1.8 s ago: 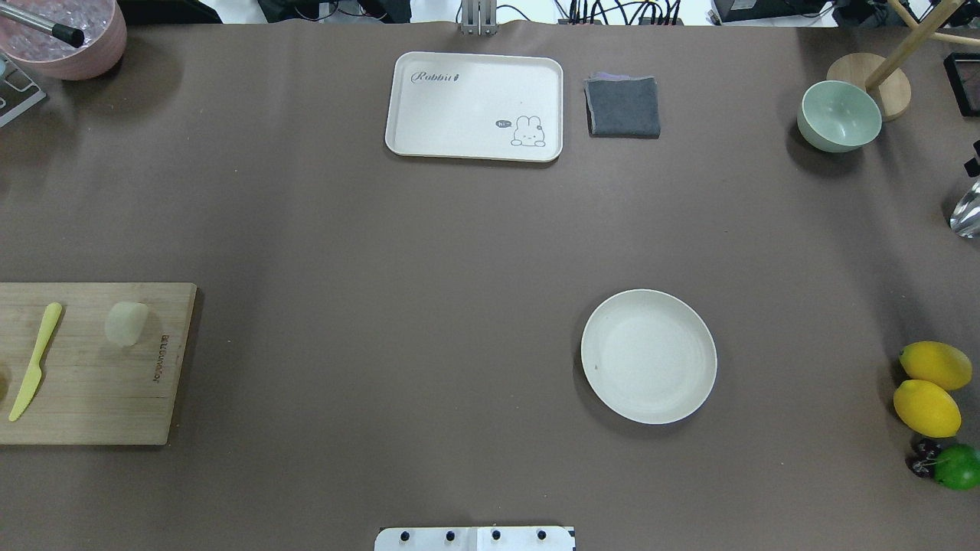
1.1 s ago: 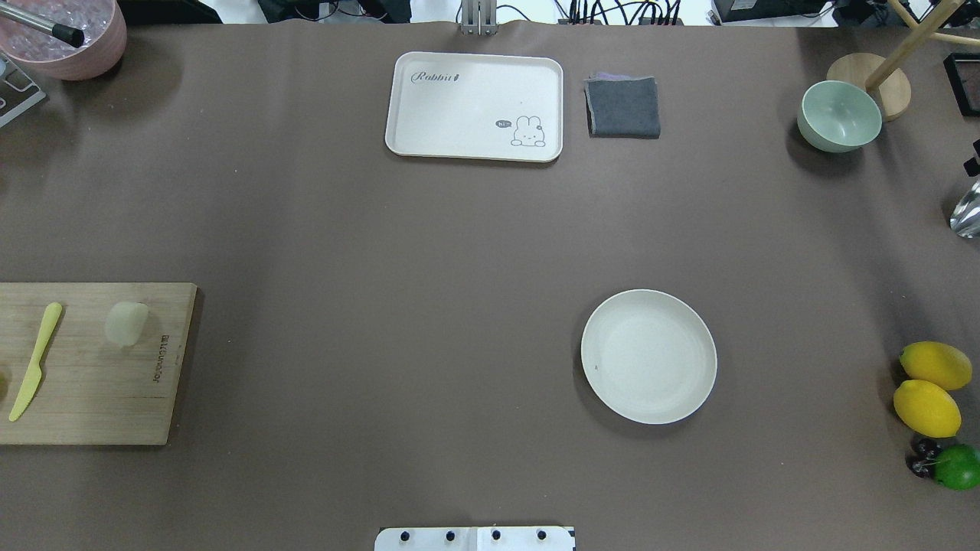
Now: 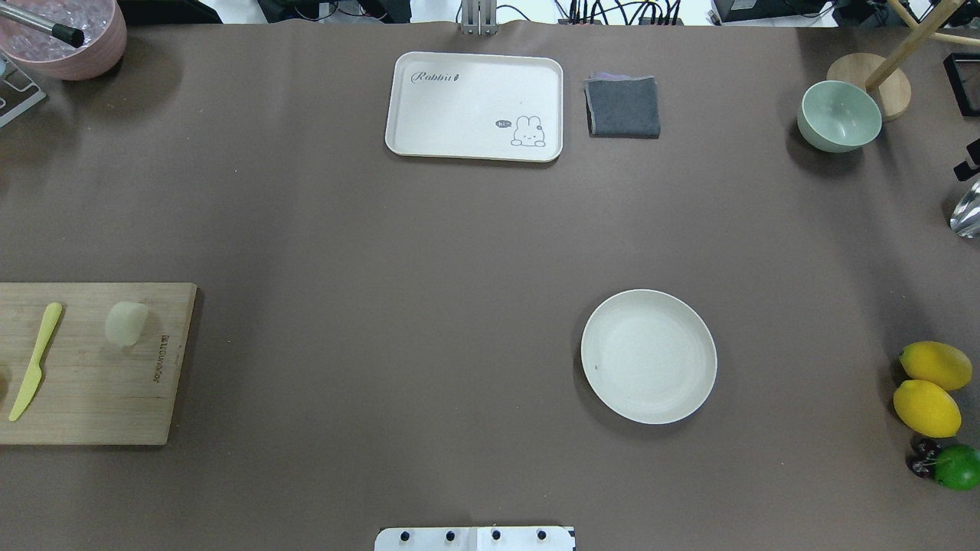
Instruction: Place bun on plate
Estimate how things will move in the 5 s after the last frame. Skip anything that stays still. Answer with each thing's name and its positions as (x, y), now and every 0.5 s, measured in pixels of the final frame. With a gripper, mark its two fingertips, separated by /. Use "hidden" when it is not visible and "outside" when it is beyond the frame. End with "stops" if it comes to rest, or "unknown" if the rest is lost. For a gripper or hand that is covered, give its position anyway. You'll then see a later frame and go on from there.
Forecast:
round white plate: (649, 357) (649, 357) (649, 357) (649, 357) (649, 357) (649, 357) (649, 357) (649, 357) (649, 357) (609, 338) (554, 315)
robot's left gripper: outside outside outside outside outside outside outside outside outside outside (6, 243)/(67, 247)
robot's right gripper: (959, 183)/outside (960, 185)/outside (960, 187)/outside (925, 188)/(978, 188) (835, 215)/(890, 216) (747, 266)/(797, 263) (700, 314)/(746, 308) (691, 338)/(723, 333) (696, 345)/(706, 343) (675, 334)/(677, 334) (604, 309)/(606, 309)

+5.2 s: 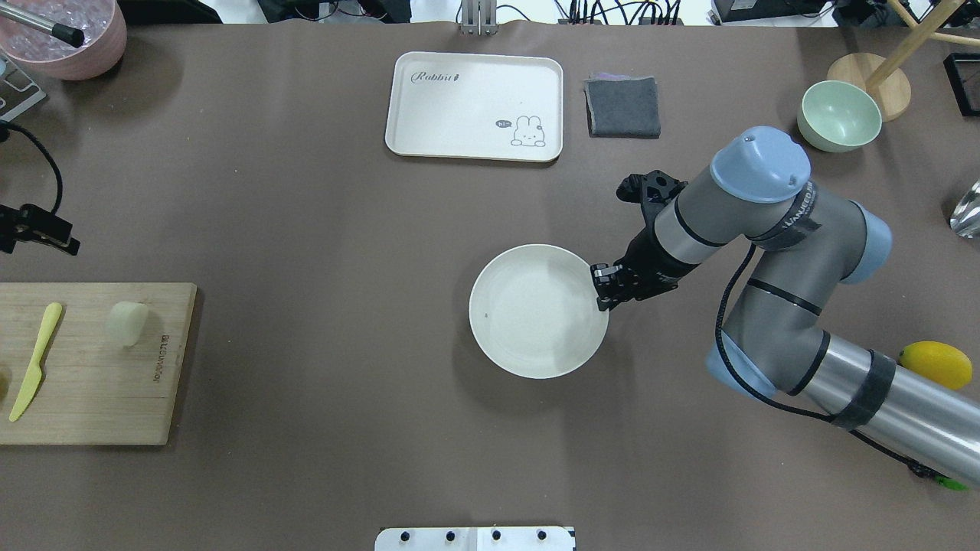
round white plate: (539, 311) (494, 319) (478, 332) (473, 339) stops
pale steamed bun: (127, 323) (127, 323) (127, 323) (127, 323) (135, 320) (300, 309) (398, 316) (445, 333) (470, 344) stops
robot's left gripper: (42, 262)/(103, 264) (104, 303)/(162, 303) (100, 319)/(156, 320) (118, 323)/(142, 323) (146, 310)/(165, 310) (302, 291)/(322, 290) (435, 323)/(455, 322) (458, 342)/(479, 341) (450, 345)/(483, 344) (388, 294)/(448, 294) (193, 216)/(252, 228)
robot's right gripper: (583, 307)/(585, 307) (554, 315)/(556, 315) (538, 326)/(541, 326) (527, 331)/(542, 331) (535, 289)/(583, 292) (652, 237)/(700, 243) (757, 224)/(804, 226) (774, 231)/(821, 232) (772, 235)/(818, 236) (794, 221)/(841, 223) (889, 196)/(941, 189)

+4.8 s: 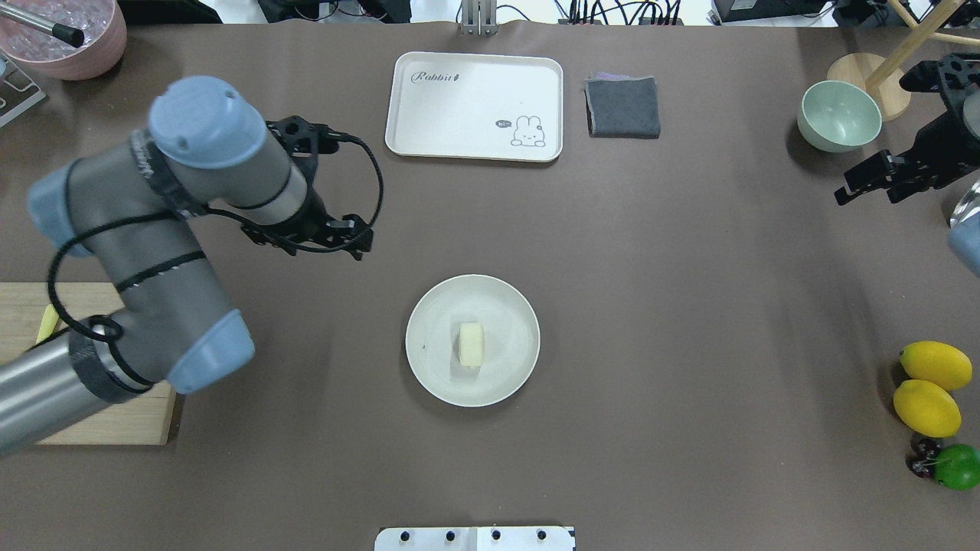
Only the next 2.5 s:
robot's left gripper: (300, 252)/(360, 257) (54, 192)/(112, 212) outside outside stops
robot's right gripper: (837, 206)/(887, 204) (937, 189)/outside (957, 187)/outside stops

